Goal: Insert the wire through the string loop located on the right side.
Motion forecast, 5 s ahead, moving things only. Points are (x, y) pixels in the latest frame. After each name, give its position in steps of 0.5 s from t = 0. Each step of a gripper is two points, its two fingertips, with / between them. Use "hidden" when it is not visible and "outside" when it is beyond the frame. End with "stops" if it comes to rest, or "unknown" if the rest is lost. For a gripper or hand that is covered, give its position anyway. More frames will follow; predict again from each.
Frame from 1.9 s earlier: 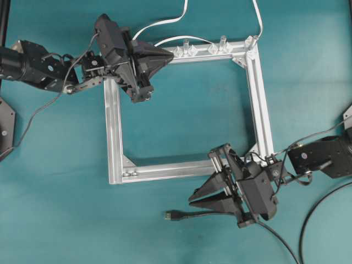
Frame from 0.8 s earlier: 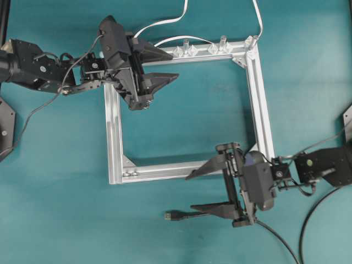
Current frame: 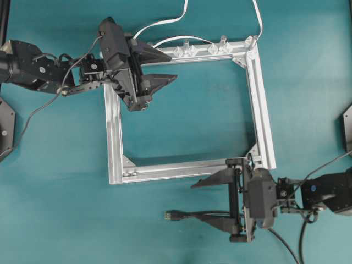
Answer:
black USB cable: (267, 228) (267, 228) (267, 228) (267, 228) (267, 228) (269, 227) (275, 223) (278, 224) (289, 227) (299, 230) (304, 226)
robot's left gripper: (168, 55)/(177, 79) (169, 56)/(177, 80) (169, 56)/(177, 80) (169, 57)/(177, 81) (170, 60)/(178, 85) (170, 60)/(178, 84) (171, 60)/(179, 84) (171, 60)/(179, 85) (172, 60)/(179, 84) (172, 60)/(180, 84) (176, 58)/(184, 82)
robot's right gripper: (194, 221)/(193, 186) (189, 231)/(188, 198) (187, 231)/(186, 201) (188, 224)/(187, 207) (188, 213)/(188, 209) (191, 212)/(191, 208) (195, 219)/(195, 215) (196, 220)/(195, 215) (208, 223)/(207, 219) (249, 225)/(248, 221) (281, 214)/(279, 210)

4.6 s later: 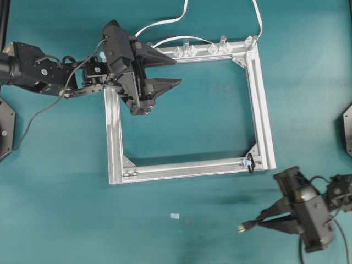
black USB cable: (301, 231) (304, 225) (307, 218) (310, 213) (314, 207) (317, 201) (319, 199) stops
robot's left gripper: (173, 59)/(181, 83) (177, 58)/(184, 82) (178, 61)/(186, 85) (178, 63)/(185, 87) (178, 63)/(185, 87) (178, 63)/(185, 87) (178, 63)/(185, 87) (179, 62)/(186, 87) (179, 62)/(186, 87) (179, 62)/(186, 87) (182, 64)/(189, 89)
robot's right gripper: (257, 225)/(255, 221) (284, 211)/(282, 207) (291, 206)/(289, 201) (291, 206)/(289, 201) (287, 190)/(286, 186) (278, 167)/(278, 163) (277, 164)/(277, 160) stops

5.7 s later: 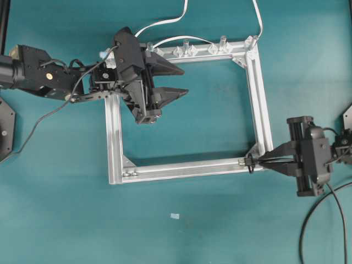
black USB cable: (318, 199) (316, 195) (315, 195) (315, 195) (315, 195) (315, 195) (315, 195) (315, 194) (315, 194) (314, 194) (313, 191)
robot's left gripper: (181, 70)/(188, 94) (182, 70)/(188, 94) (183, 81)/(188, 106) (178, 143)/(180, 168) (177, 148)/(180, 172) (215, 156)/(220, 181) (240, 148)/(245, 175) (242, 157)/(244, 168) (241, 158)/(243, 169) (240, 158)/(242, 169) (237, 158)/(239, 169)
robot's right gripper: (261, 163)/(260, 158) (252, 166)/(252, 162) (251, 165)/(251, 161) (251, 165)/(251, 161) (251, 165)/(251, 161) (251, 164)/(251, 160) (251, 164)/(251, 160) (250, 163)/(250, 159) (251, 164)/(251, 160) (252, 172)/(251, 152) (276, 176)/(271, 144)

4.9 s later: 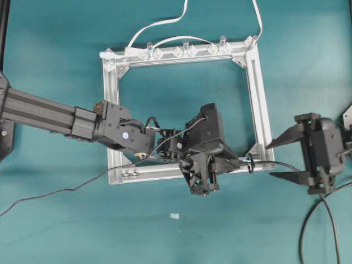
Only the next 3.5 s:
black USB cable: (313, 192) (311, 189) (301, 187) (280, 183) (259, 179) (252, 175) (252, 174) (253, 173)
robot's left gripper: (237, 159)/(239, 170) (236, 158)/(238, 169) (212, 156)/(213, 167) (151, 149)/(152, 160) (110, 156)/(110, 167) (96, 161)/(97, 171) (94, 154)/(97, 180) (96, 149)/(98, 175)
robot's right gripper: (270, 177)/(266, 144) (281, 174)/(276, 142) (281, 174)/(276, 142) (280, 173)/(275, 141) (279, 173)/(275, 141) (278, 172)/(274, 140) stops

